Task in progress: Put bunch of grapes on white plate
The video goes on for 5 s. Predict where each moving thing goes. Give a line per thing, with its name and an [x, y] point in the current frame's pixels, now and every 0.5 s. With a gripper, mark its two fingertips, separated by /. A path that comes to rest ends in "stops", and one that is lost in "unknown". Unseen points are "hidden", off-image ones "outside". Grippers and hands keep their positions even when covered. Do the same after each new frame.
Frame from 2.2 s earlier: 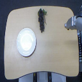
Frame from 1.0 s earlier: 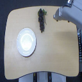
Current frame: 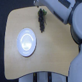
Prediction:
bunch of dark grapes: [42, 20] [42, 20] [42, 20] [42, 20] [42, 20] [42, 20] [42, 20] [42, 19] [43, 17] [43, 14] [39, 18]
robot gripper: [38, 7]/[49, 8] [37, 10]/[47, 11] [37, 13]/[47, 14] [37, 16]/[47, 17] [38, 17]/[46, 17] [40, 17]/[45, 17] [41, 17]/[43, 17] [41, 16]/[43, 16] [41, 14]/[44, 14] [41, 10]/[44, 10] [37, 14]/[39, 14]

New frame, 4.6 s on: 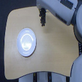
bunch of dark grapes: [43, 13] [38, 19] [29, 27] [24, 35] [24, 39] [26, 41] [28, 43] stops
robot gripper: [41, 9]/[44, 9] [36, 15]/[38, 15] [27, 23]/[30, 23] [22, 31]/[24, 31] [22, 35]/[25, 36] [25, 38]/[27, 38] [27, 40]/[29, 40] [26, 40]/[29, 40] [24, 40]/[30, 40] [23, 40]/[31, 40] [23, 39]/[33, 39]

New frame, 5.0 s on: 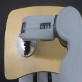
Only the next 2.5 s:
robot gripper: [23, 39]/[33, 39] [22, 35]/[32, 35] [22, 28]/[33, 29] [25, 22]/[37, 24] [41, 19]/[53, 20] [57, 16]/[69, 16]

